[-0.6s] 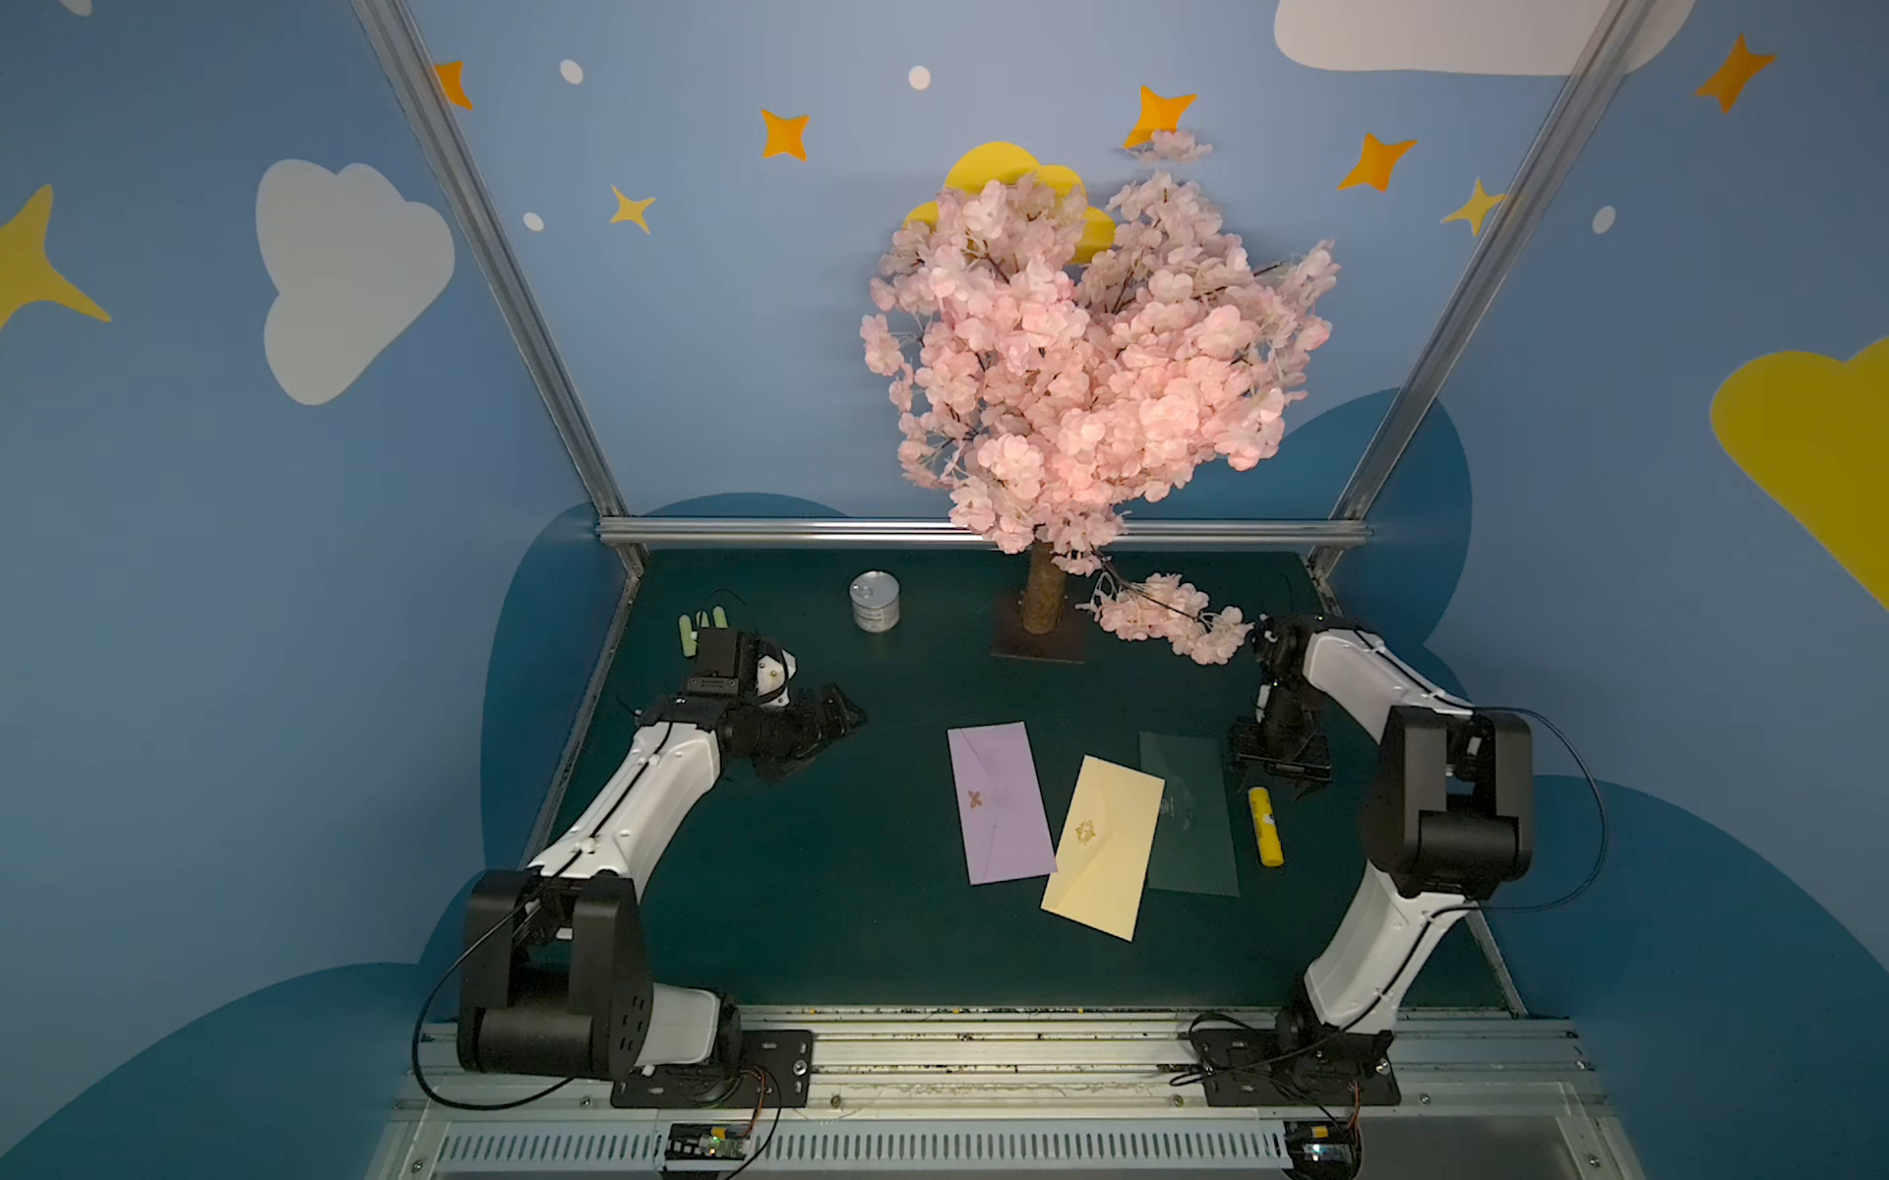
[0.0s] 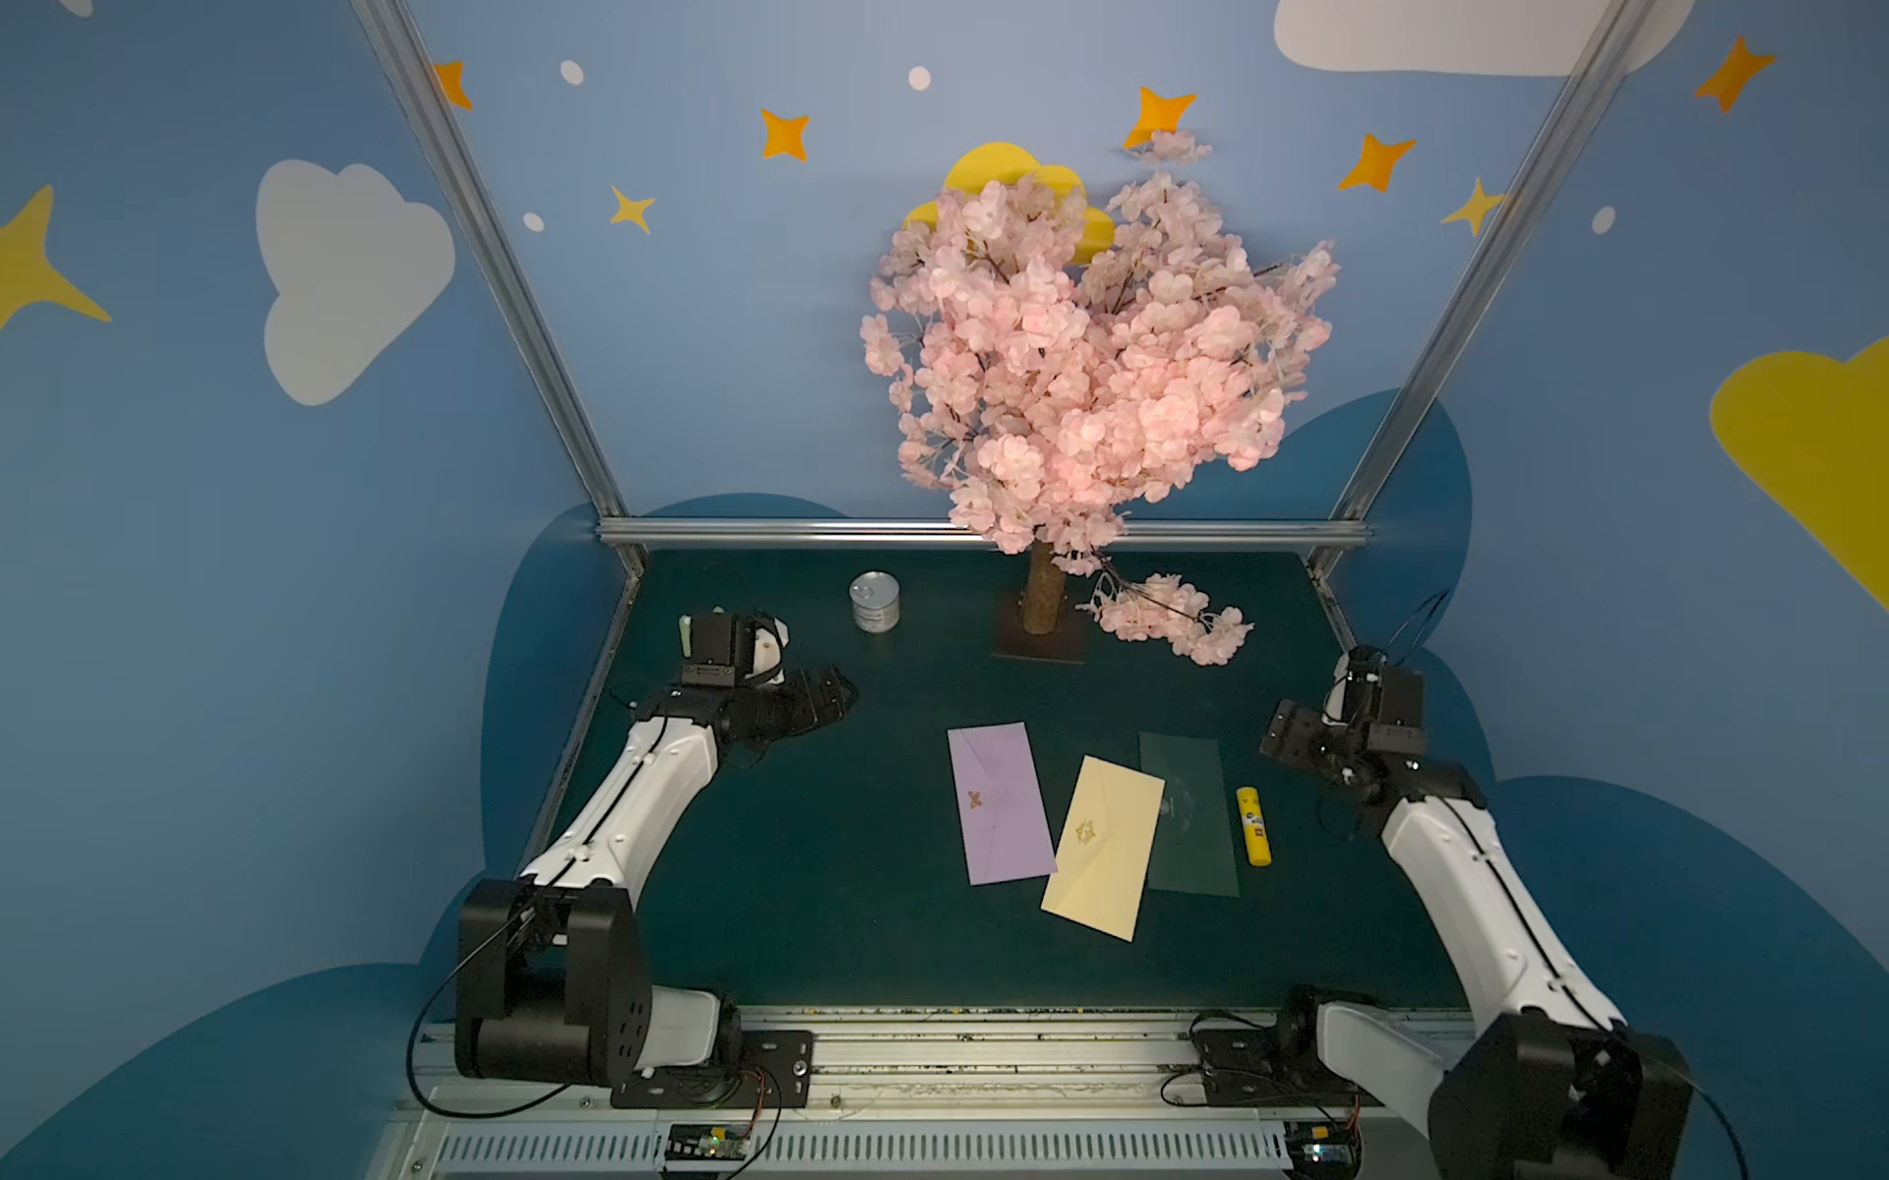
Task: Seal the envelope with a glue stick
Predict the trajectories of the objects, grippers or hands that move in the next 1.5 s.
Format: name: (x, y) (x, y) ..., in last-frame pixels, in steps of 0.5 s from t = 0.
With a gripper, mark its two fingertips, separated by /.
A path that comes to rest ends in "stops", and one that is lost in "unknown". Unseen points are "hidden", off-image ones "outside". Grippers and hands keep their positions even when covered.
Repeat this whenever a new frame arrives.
robot's left gripper: (795, 714)/(853, 691) (733, 717)/(803, 709) stops
robot's right gripper: (1275, 723)/(1342, 746) (1270, 727)/(1340, 747) (1258, 725)/(1326, 743) (1210, 728)/(1277, 735)

